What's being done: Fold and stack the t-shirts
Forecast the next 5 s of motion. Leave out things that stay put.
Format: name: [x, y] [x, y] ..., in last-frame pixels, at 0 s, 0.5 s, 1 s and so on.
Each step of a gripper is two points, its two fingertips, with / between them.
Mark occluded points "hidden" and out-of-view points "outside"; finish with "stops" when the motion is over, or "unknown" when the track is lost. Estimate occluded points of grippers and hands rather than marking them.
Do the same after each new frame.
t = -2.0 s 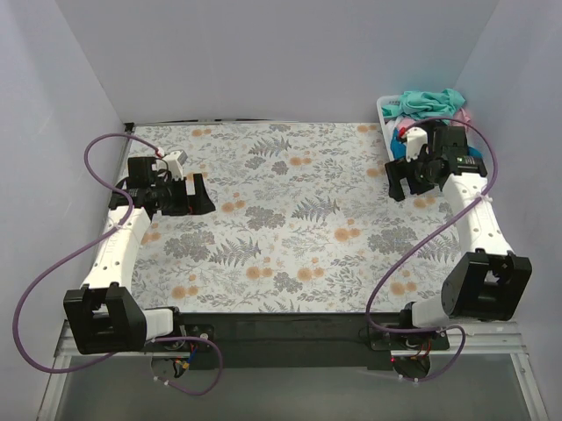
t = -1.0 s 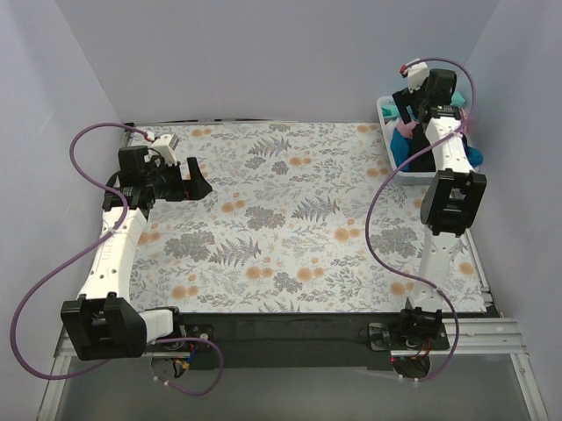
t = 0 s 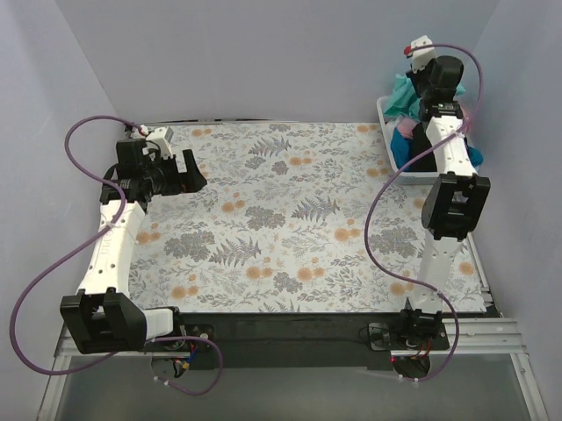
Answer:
teal t-shirt: [420, 96] [345, 81] [300, 186] [292, 236] [292, 235] [291, 224] [304, 183] [298, 156] [281, 175] [279, 220] [273, 227]
robot's left gripper: [191, 191]/[209, 170] [183, 179]/[195, 153] [183, 188]/[194, 164] [235, 258]/[251, 255] [246, 265]/[261, 265] [235, 237]/[235, 237] [208, 154]/[208, 154] [197, 125]/[197, 125] [199, 164]/[199, 164] [223, 275]/[233, 279] [223, 266]/[234, 267]
robot's right gripper: [425, 71]/[425, 71] outside [305, 162]/[324, 133] [328, 244]/[340, 225] [329, 276]/[338, 263] [335, 255]/[335, 255] [359, 134]/[359, 134] [370, 96]/[370, 96] [357, 149]/[357, 149] [348, 261]/[348, 235] [360, 274]/[363, 253]

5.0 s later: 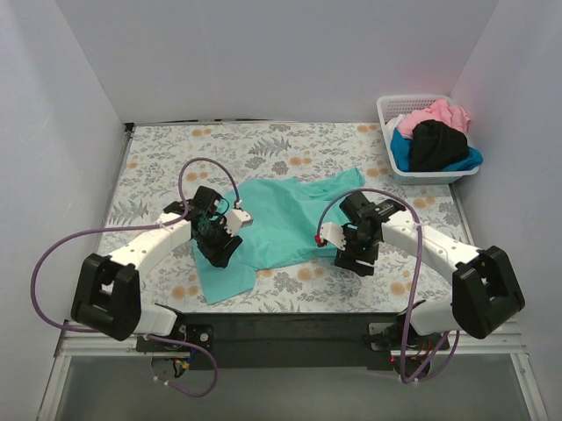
teal t-shirt: [272, 227] [270, 227] [270, 225] [270, 225] [273, 215] [276, 214] [278, 212] [278, 212] [278, 201] [289, 168] [291, 158]
robot's left gripper: [223, 266]/[234, 267] [218, 245]/[227, 243] [221, 239]/[229, 236] [220, 239]/[229, 235] [214, 230]/[224, 225] [203, 265]/[212, 269] [214, 283]/[220, 292] [214, 288]/[217, 292] [217, 267]/[217, 267] [197, 153]/[197, 153] [150, 116]/[150, 116]
robot's right gripper: [360, 274]/[363, 253] [354, 267]/[360, 255] [352, 258]/[358, 246] [353, 258]/[353, 258] [364, 216]/[364, 216] [367, 232]/[367, 232] [372, 238]/[372, 238] [372, 240]/[372, 240] [371, 225]/[371, 225] [381, 84]/[381, 84] [425, 65]/[425, 65]

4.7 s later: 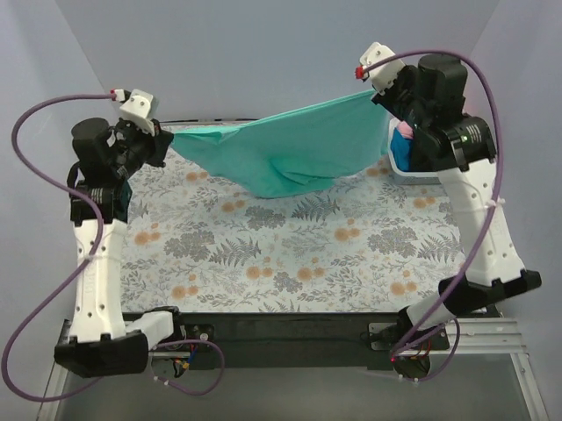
teal t-shirt: [297, 147] [286, 166] [260, 127] [247, 101] [253, 158] [263, 195] [265, 200] [264, 210] [263, 211] [258, 220] [255, 227]
robot's left gripper: [181, 136]/[181, 136] [130, 97]/[130, 97] [151, 76]/[151, 76] [96, 38]/[96, 38] [182, 214]/[182, 214] [193, 279]/[193, 279] [186, 277]/[186, 277] [177, 263]/[194, 273] [191, 229]/[205, 224] [179, 258]/[194, 254] [182, 180]/[200, 169]
robot's right gripper: [395, 84]/[395, 84] [427, 45]/[427, 45] [359, 44]/[359, 44] [385, 7]/[385, 7] [347, 188]/[347, 188] [350, 241]/[350, 241] [355, 246]/[355, 246] [361, 265]/[359, 240] [347, 260]/[350, 246] [355, 271]/[356, 258] [341, 197]/[347, 182]

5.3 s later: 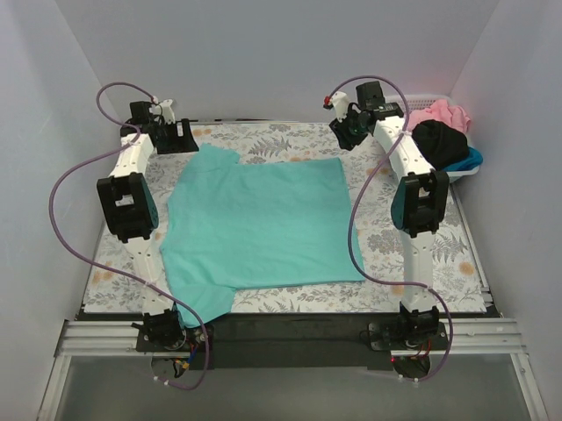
teal t-shirt: [255, 227] [255, 227] [255, 227] [256, 226] [259, 225] [258, 224] [257, 231] [258, 239] [258, 243] stops
robot's left gripper: [189, 154]/[202, 140] [192, 149]/[203, 135] [195, 155]/[208, 140] [201, 152]/[215, 141] [213, 147]/[213, 147] [214, 144]/[214, 144] [208, 147]/[208, 147] [207, 189]/[207, 189] [203, 210]/[203, 210] [202, 216]/[204, 216] [204, 208]/[214, 208]
robot's right gripper: [340, 145]/[348, 137] [334, 150]/[344, 141] [333, 161]/[342, 152] [334, 160]/[338, 154] [335, 158]/[335, 158] [337, 158]/[337, 158] [343, 167]/[343, 167] [348, 190]/[348, 190] [346, 207]/[346, 207] [349, 206]/[349, 205] [349, 212]/[351, 203]

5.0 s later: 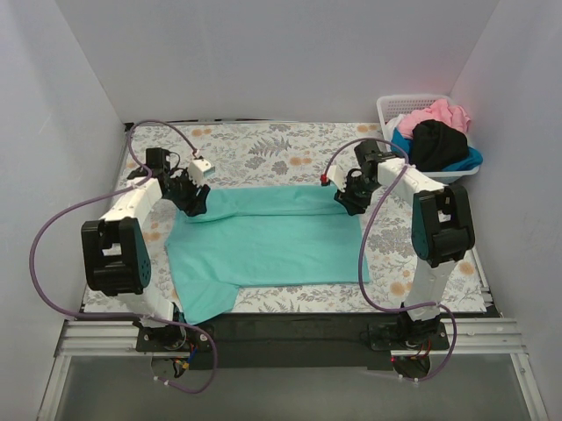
teal t-shirt: [258, 245] [258, 245] [258, 245] [258, 246] [258, 246] [259, 248] [259, 250] [261, 237] [263, 218] stops
robot's left gripper: [203, 211]/[213, 211] [212, 212]/[222, 207] [218, 219]/[220, 217] [209, 234]/[217, 234] [206, 206]/[214, 202] [203, 212]/[211, 208] [203, 212]/[211, 207] [199, 208]/[207, 203] [195, 184]/[203, 179] [189, 205]/[203, 202] [192, 281]/[205, 286]
robot's right gripper: [350, 214]/[352, 205] [343, 211]/[345, 205] [344, 213]/[346, 208] [347, 218]/[349, 212] [345, 204]/[347, 200] [349, 218]/[352, 213] [348, 228]/[351, 220] [354, 224]/[357, 216] [344, 193]/[350, 182] [351, 213]/[356, 198] [354, 259]/[356, 246]

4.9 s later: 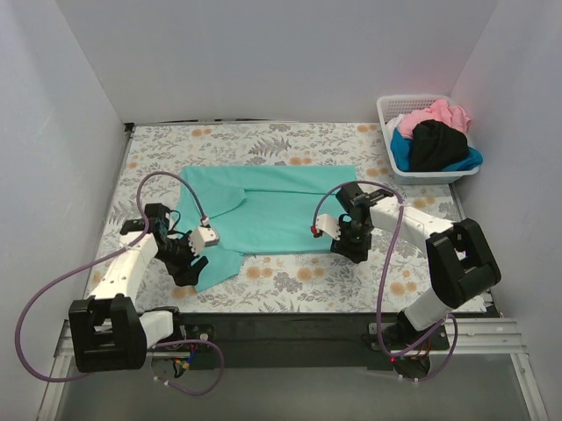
teal t-shirt: [263, 217] [263, 217] [264, 215] [269, 208] [270, 203] stops
robot's left gripper: [192, 280]/[206, 285] [195, 286]/[208, 293] [200, 289]/[201, 289] [198, 252]/[198, 252] [207, 199]/[207, 199] [209, 195]/[209, 195] [207, 192]/[209, 193] [193, 192]/[197, 190] [230, 209]/[233, 208] [240, 183]/[244, 181] [226, 185]/[230, 182]
robot's right gripper: [355, 262]/[356, 248] [355, 254]/[357, 243] [358, 248]/[358, 248] [360, 239]/[360, 239] [354, 215]/[354, 215] [355, 209]/[355, 209] [354, 209]/[355, 203] [350, 192]/[354, 182] [343, 188]/[346, 180] [343, 189]/[346, 182] [341, 184]/[344, 179]

